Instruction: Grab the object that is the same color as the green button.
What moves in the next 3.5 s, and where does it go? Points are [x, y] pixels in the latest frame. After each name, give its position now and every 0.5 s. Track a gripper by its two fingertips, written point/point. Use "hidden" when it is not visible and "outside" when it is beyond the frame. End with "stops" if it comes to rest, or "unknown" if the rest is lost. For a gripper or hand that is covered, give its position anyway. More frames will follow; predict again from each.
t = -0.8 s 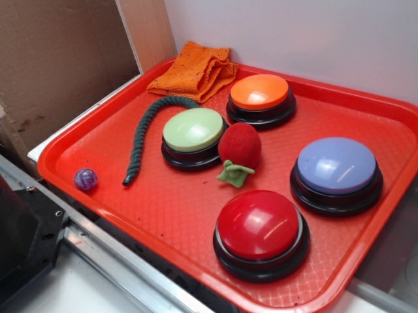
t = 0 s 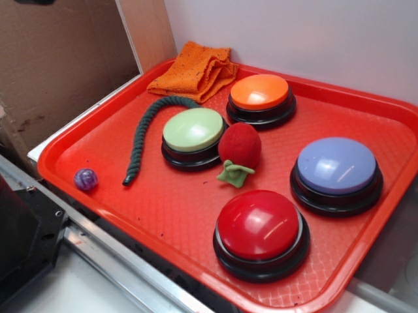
dark green rope: [146, 120] [146, 120] [146, 120] [146, 120] [146, 120] [144, 120] [142, 120] [132, 103]
robot's right gripper: outside [52, 33]/[105, 26] [93, 73]/[142, 58] [119, 108]/[164, 93] [132, 131]/[174, 115] [136, 130]/[168, 119] [144, 127]/[159, 122] [138, 112]/[151, 110]

